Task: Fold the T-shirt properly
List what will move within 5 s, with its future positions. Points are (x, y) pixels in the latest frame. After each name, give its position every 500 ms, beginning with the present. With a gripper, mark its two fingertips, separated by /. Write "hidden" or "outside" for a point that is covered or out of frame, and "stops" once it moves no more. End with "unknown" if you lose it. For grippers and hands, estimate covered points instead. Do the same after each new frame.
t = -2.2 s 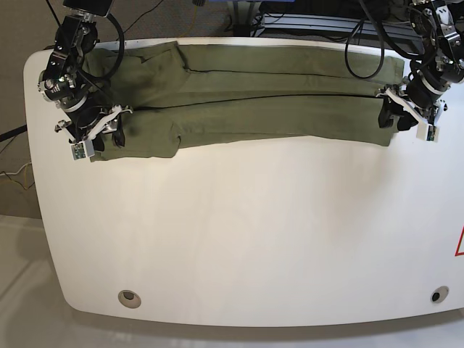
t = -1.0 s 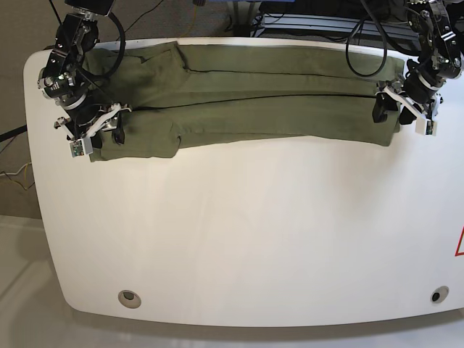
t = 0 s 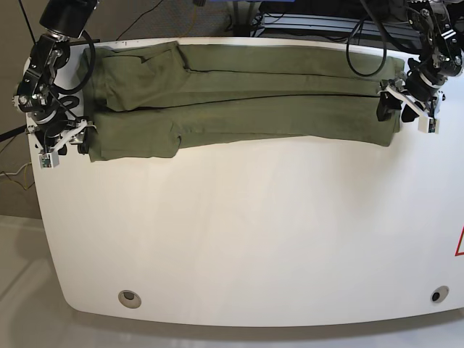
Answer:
robot's left gripper: (403, 122)/(382, 121) (399, 132)/(398, 132) (406, 131)/(385, 129) (401, 128)/(383, 127) (397, 126)/(382, 125) (402, 129)/(380, 128) (401, 131)/(379, 129) (396, 128)/(375, 128) (393, 128)/(375, 128) (395, 128)/(375, 127) (399, 131)/(378, 129)
robot's right gripper: (88, 153)/(69, 154) (120, 155)/(107, 157) (113, 164)/(96, 166) (120, 158)/(105, 159) (122, 162)/(108, 163) (140, 158)/(140, 159) (137, 159)/(137, 159) (142, 160)/(142, 160) (138, 162)/(138, 162) (139, 171)/(126, 173) (123, 170)/(110, 172)

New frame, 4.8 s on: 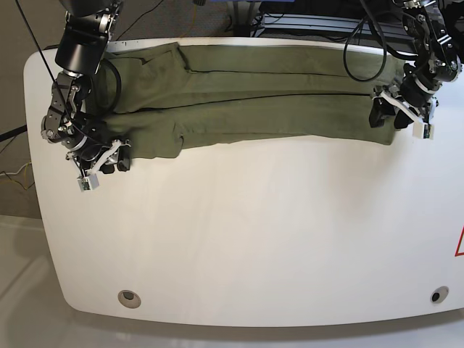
robot's right gripper: (129, 170)/(115, 172) (123, 171)/(110, 173) (141, 171)/(127, 174) (134, 170)/(133, 170) (125, 165)/(124, 165) (149, 140)/(149, 140) (165, 119)/(152, 125) (161, 134)/(144, 140) (141, 121)/(126, 127) (150, 127)/(134, 133) (150, 126)/(134, 132)

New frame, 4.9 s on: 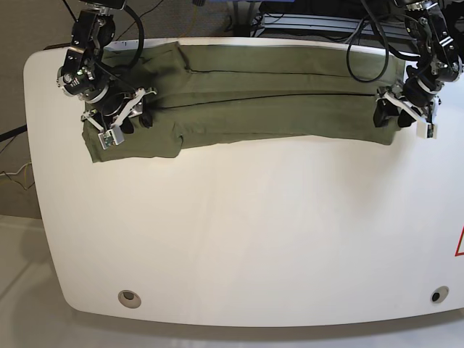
robot's left gripper: (401, 128)/(381, 128) (396, 124)/(393, 124) (386, 122)/(383, 121) (399, 122)/(388, 121) (405, 117)/(392, 117) (406, 113)/(386, 113) (376, 109)/(366, 108) (420, 118)/(401, 119) (409, 110)/(394, 111) (397, 113)/(382, 112) (391, 112)/(389, 112)

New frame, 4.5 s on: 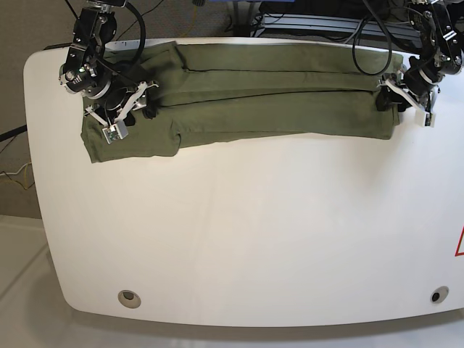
olive green T-shirt: (237, 96) (236, 97) (236, 97) (235, 97) (216, 97) (202, 97) (197, 98) (193, 98) stops
robot's left gripper: (397, 113)/(382, 112) (391, 112)/(389, 112) (380, 113)/(378, 113) (382, 116)/(381, 115) (330, 110)/(329, 110) (285, 105)/(284, 104) (265, 108)/(263, 108) (253, 110)/(252, 109) (244, 115)/(243, 115) (236, 120)/(234, 120) (230, 123)/(223, 119)

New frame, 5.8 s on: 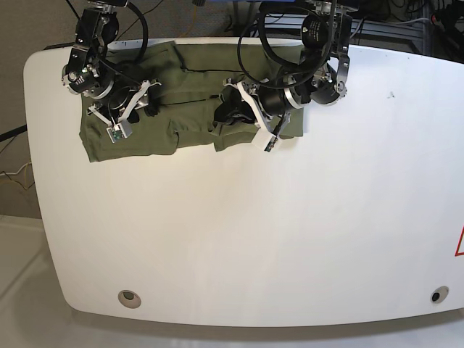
robot's left gripper: (221, 124)/(220, 123) (251, 124)/(237, 116) (284, 97)/(276, 91) (278, 96)/(277, 96) (259, 82)/(255, 80) (225, 82)/(220, 78) (235, 83)/(234, 83) (247, 76)/(242, 71) (275, 89)/(275, 88) (278, 99)/(277, 99) (284, 100)/(283, 100)
robot's right gripper: (155, 114)/(140, 119) (155, 114)/(140, 119) (155, 114)/(140, 120) (155, 113)/(140, 119) (155, 113)/(140, 118) (155, 113)/(140, 118) (154, 113)/(139, 119) (150, 113)/(134, 118) (153, 113)/(137, 119) (152, 112)/(137, 118) (145, 129)/(126, 136)

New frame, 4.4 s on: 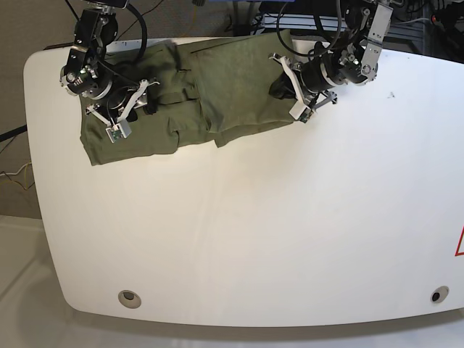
olive green T-shirt: (188, 95) (187, 97) (186, 99) (201, 106) (200, 106) (199, 105) (201, 105) (204, 106) (207, 106) stops
robot's left gripper: (275, 96)/(275, 96) (284, 99)/(284, 98) (280, 112)/(279, 111) (291, 123)/(291, 122) stops
robot's right gripper: (153, 112)/(137, 118) (143, 128)/(125, 135) (153, 119)/(135, 126) (90, 126)/(71, 127) (78, 127)/(62, 126) (91, 125)/(77, 122) (120, 124)/(106, 122) (137, 128)/(124, 127) (141, 130)/(128, 129) (137, 122)/(135, 121) (135, 122)/(133, 122)

